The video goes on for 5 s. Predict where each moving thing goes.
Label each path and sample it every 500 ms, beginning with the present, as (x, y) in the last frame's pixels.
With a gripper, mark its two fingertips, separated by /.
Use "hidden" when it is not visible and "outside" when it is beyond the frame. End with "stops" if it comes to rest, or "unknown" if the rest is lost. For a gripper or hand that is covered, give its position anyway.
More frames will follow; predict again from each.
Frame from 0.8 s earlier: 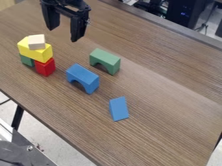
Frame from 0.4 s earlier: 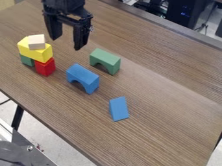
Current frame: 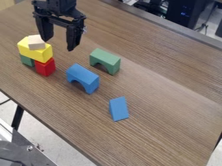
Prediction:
natural wooden block: (37, 42) (37, 42) (37, 42) (37, 42) (37, 42) (36, 42) (37, 43) (40, 43) (63, 42) (91, 55) (123, 86)
black robot gripper: (46, 41)/(71, 51) (33, 31)/(58, 39) (20, 22)/(45, 28) (17, 27)/(42, 31) (18, 31)/(43, 35) (22, 39)/(47, 44) (26, 44)/(49, 50) (32, 43)/(52, 49) (55, 40)/(74, 48) (84, 50)/(102, 61) (117, 80)/(133, 97)

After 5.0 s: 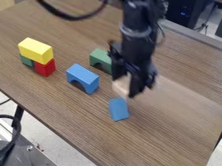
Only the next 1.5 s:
natural wooden block: (123, 86) (140, 114) (141, 125) (141, 137)
black robot gripper: (117, 80)/(133, 97) (132, 105)/(149, 124) (130, 111)/(149, 132) (127, 117)/(148, 140)

